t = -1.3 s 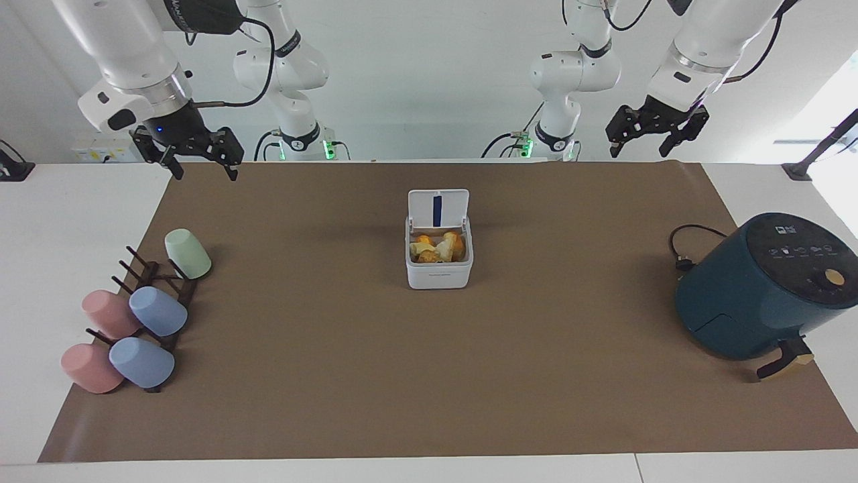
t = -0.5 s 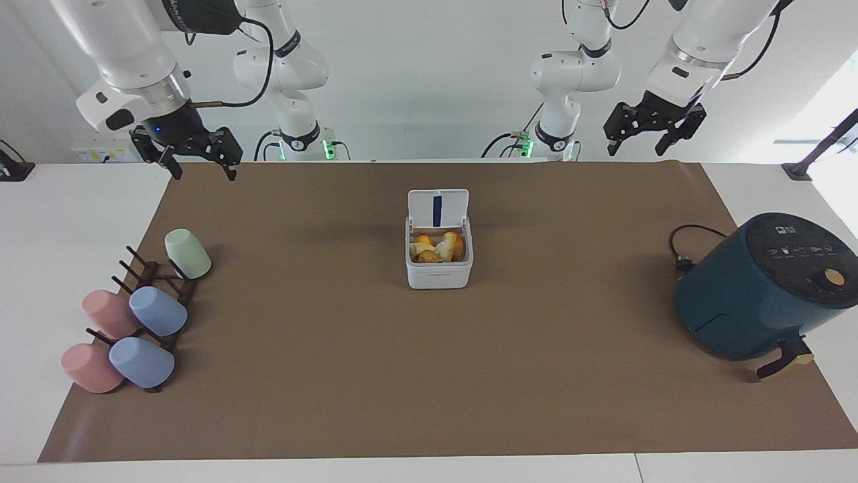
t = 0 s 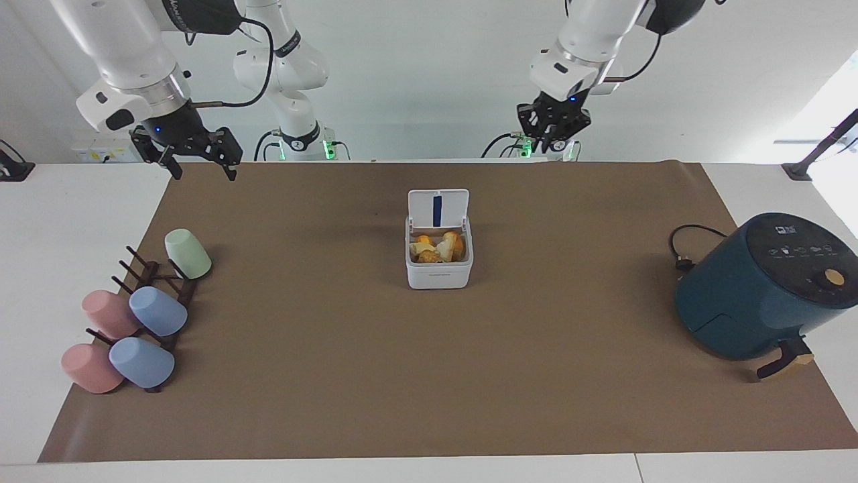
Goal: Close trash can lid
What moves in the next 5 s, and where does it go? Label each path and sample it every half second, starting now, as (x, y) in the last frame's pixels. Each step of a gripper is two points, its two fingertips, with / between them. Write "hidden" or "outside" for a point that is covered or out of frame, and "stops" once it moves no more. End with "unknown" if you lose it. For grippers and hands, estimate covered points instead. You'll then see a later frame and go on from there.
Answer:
white trash can lid: (438, 208) (438, 208) (438, 208) (438, 209) (438, 215) (438, 224) (438, 231) (438, 237) stops
robot's left gripper: (531, 149)/(541, 150) (448, 155)/(448, 155) (440, 175)/(440, 175) (440, 189)/(441, 189) (444, 204)/(444, 204) (440, 226)/(440, 226) (443, 243)/(443, 243) (442, 249)/(442, 249) (442, 251)/(442, 251) (442, 250)/(442, 250) (456, 232)/(456, 232)

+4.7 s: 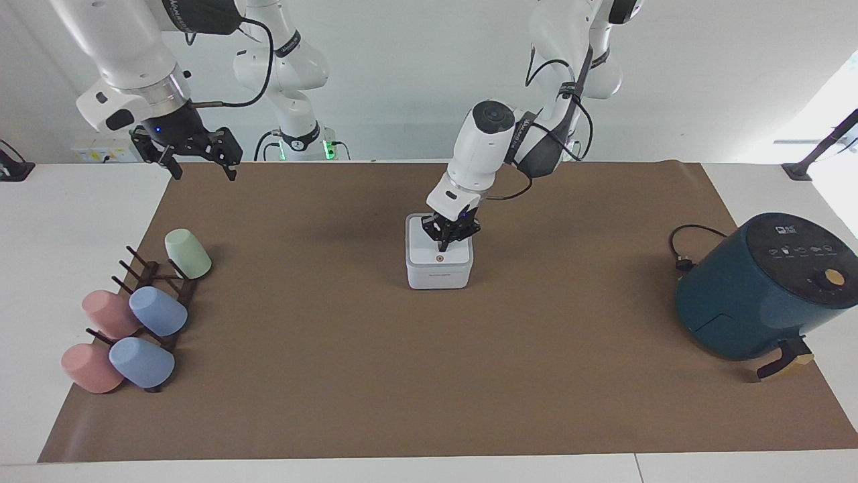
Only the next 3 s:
robot's left gripper: (443, 245)/(443, 245) (490, 220)/(490, 220) (610, 191)/(611, 191) (624, 171)/(652, 172) (626, 139)/(672, 140) stops

